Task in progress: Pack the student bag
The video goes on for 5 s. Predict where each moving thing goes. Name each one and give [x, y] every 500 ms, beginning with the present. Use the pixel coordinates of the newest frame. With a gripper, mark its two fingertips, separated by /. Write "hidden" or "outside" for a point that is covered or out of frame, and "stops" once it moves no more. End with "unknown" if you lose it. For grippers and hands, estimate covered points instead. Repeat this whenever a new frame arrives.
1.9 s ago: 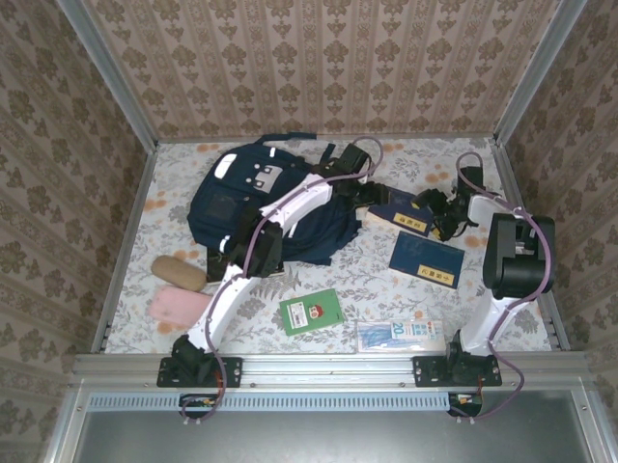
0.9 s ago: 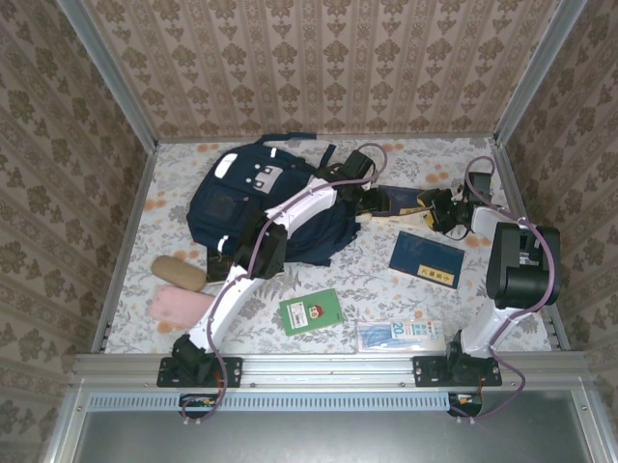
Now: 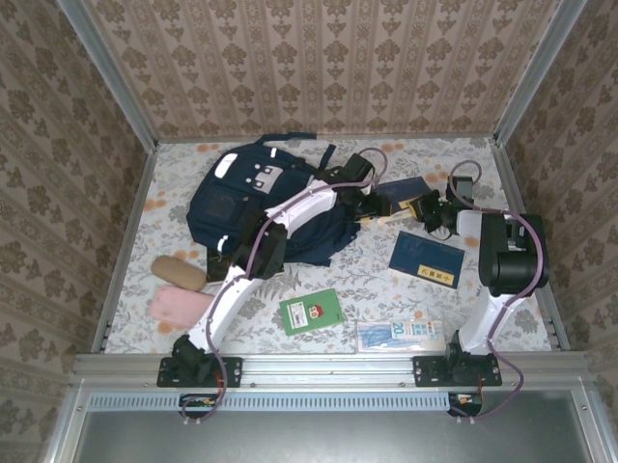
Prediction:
navy book with yellow label: [400, 198] [398, 198] [375, 172] [363, 174] [359, 173] [354, 175] [341, 183] [326, 183] [327, 188] [329, 187] [334, 167]
robot's left gripper: [372, 218]/[386, 215] [340, 172]/[361, 167] [316, 172]/[337, 167] [329, 181]/[343, 172] [334, 178]/[341, 166] [331, 162]/[332, 160] [323, 168]/[324, 167] [308, 168]/[309, 169] [312, 176]/[313, 177] [304, 174]/[310, 177] [275, 172]/[287, 165]
robot's right gripper: [410, 206]/[410, 207] [409, 196]/[409, 196] [390, 167]/[391, 167] [371, 170]/[371, 171] [372, 167]/[372, 167] [373, 180]/[373, 180] [377, 176]/[390, 189] [369, 177]/[386, 175] [348, 175]/[354, 165] [347, 180]/[347, 180] [356, 164]/[357, 165]

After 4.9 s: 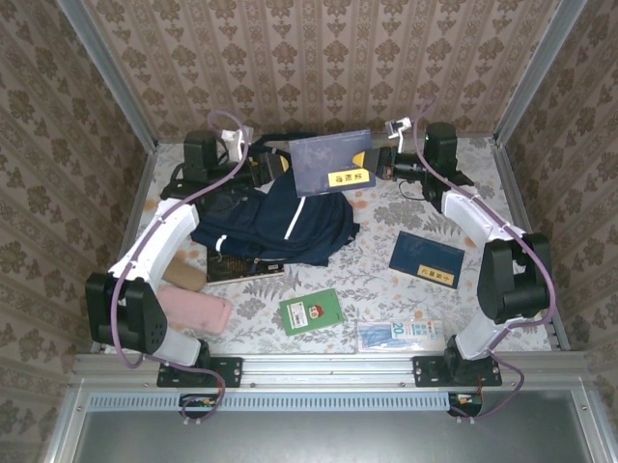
navy book with yellow label: [332, 163] [341, 184] [344, 182] [345, 183] [341, 177] [340, 177] [360, 187] [399, 202] [419, 219] [421, 225] [402, 219]
robot's left gripper: [274, 169]/[287, 164] [288, 178]/[296, 167] [308, 188]/[316, 177] [320, 184]/[322, 179] [314, 173]/[314, 171] [316, 172]/[316, 170] [317, 184]/[318, 175] [329, 189]/[345, 190] [335, 215]/[349, 219] [334, 217]/[343, 220] [334, 213]/[335, 213]
robot's right gripper: [354, 160]/[354, 161] [364, 185]/[365, 187] [365, 183]/[366, 185] [366, 186]/[366, 188] [366, 174]/[367, 184] [367, 172]/[366, 180] [366, 183]/[366, 185] [419, 198]/[421, 200] [433, 218]/[435, 221] [433, 223]/[435, 225] [422, 218]/[424, 220]

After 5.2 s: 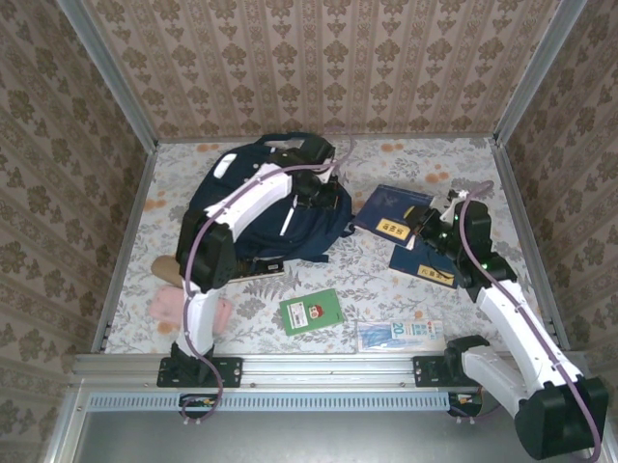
navy book with yellow label: [392, 215] [385, 216] [386, 218] [387, 221] [381, 213] [379, 209] [380, 209] [352, 206] [305, 202] [261, 199] [254, 203]
robot's left gripper: [330, 206]/[331, 206] [333, 210]/[333, 210] [337, 214]/[339, 214] [338, 214]/[338, 214] [327, 194]/[327, 194] [331, 207]/[332, 207] [338, 210]/[338, 210] [317, 176]/[317, 176] [303, 168]/[303, 168] [292, 159]/[292, 159] [284, 156]/[284, 156]
robot's right gripper: [407, 213]/[409, 214] [396, 209]/[398, 210] [401, 214]/[403, 216] [401, 216]/[403, 218] [400, 212]/[402, 214] [394, 204]/[396, 205] [396, 206]/[398, 208] [376, 204]/[378, 206] [323, 192]/[325, 194] [283, 192]/[286, 195] [267, 192]/[280, 204]

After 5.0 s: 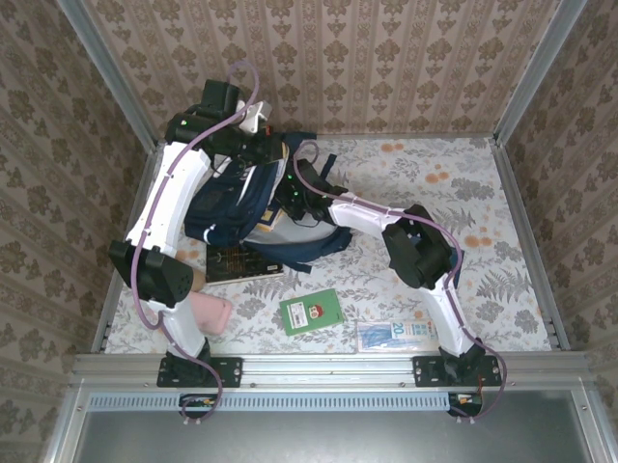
teal-blue book with yellow label: [427, 259] [427, 259] [427, 259] [422, 258] [393, 248] [376, 244] [375, 245] [374, 244] [375, 242] stops
robot's left gripper: [284, 156]/[284, 156] [288, 157]/[288, 157] [320, 191]/[320, 191] [324, 203]/[326, 203] [334, 222]/[338, 222] [333, 220]/[346, 220] [333, 223]/[343, 223] stops
robot's right gripper: [267, 192]/[281, 205] [301, 174]/[323, 181] [435, 226]/[462, 247] [434, 245]/[456, 266] [397, 234]/[419, 248] [389, 236]/[411, 251] [387, 247]/[408, 263] [385, 237]/[400, 251] [380, 230]/[394, 246] [392, 230]/[404, 247] [398, 229]/[409, 244]

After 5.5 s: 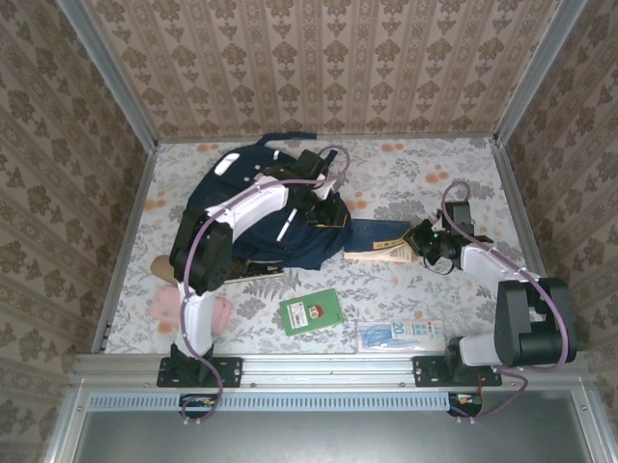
teal-blue book with yellow label: [379, 240] [374, 216] [359, 188] [356, 190] [347, 186] [344, 185] [346, 186] [347, 186] [340, 185] [333, 205] [324, 232]
robot's left gripper: [331, 225]/[341, 225] [311, 188]/[328, 189] [311, 169]/[325, 169] [338, 187]/[345, 185] [320, 181]/[327, 176] [330, 178]/[332, 172] [335, 175]/[334, 170] [337, 172]/[337, 171] [321, 165]/[321, 164] [323, 199]/[324, 201] [313, 222]/[313, 225]
robot's right gripper: [404, 239]/[404, 240] [400, 197]/[401, 198] [373, 177]/[374, 177] [360, 170]/[360, 171] [358, 166]/[359, 166] [362, 160]/[362, 161] [373, 159]/[373, 159] [377, 160]/[377, 161] [392, 168]/[407, 178] [366, 193]/[385, 176] [352, 228]/[360, 200]

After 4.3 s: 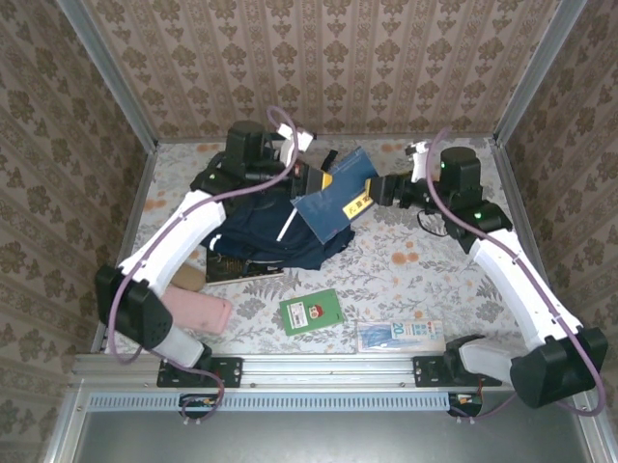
teal-blue book with yellow label: [336, 195] [327, 221] [324, 232] [328, 214] [373, 198] [401, 207] [401, 214] [385, 210] [347, 202] [302, 196] [266, 196]
robot's left gripper: [328, 178]/[330, 178] [313, 213]/[314, 216] [314, 225]/[315, 228] [305, 199]/[313, 221] [298, 184]/[319, 197] [306, 209]/[323, 220] [308, 215]/[313, 218] [294, 187]/[294, 187] [270, 174]/[270, 174] stops
robot's right gripper: [368, 182]/[386, 178] [357, 217]/[370, 190] [347, 228]/[350, 212] [346, 220]/[347, 218] [403, 187]/[406, 187] [413, 214]/[416, 215] [413, 216]/[416, 217] [403, 215]/[406, 216] [368, 199]/[369, 201] [324, 197]/[325, 199] [275, 193]/[276, 195]

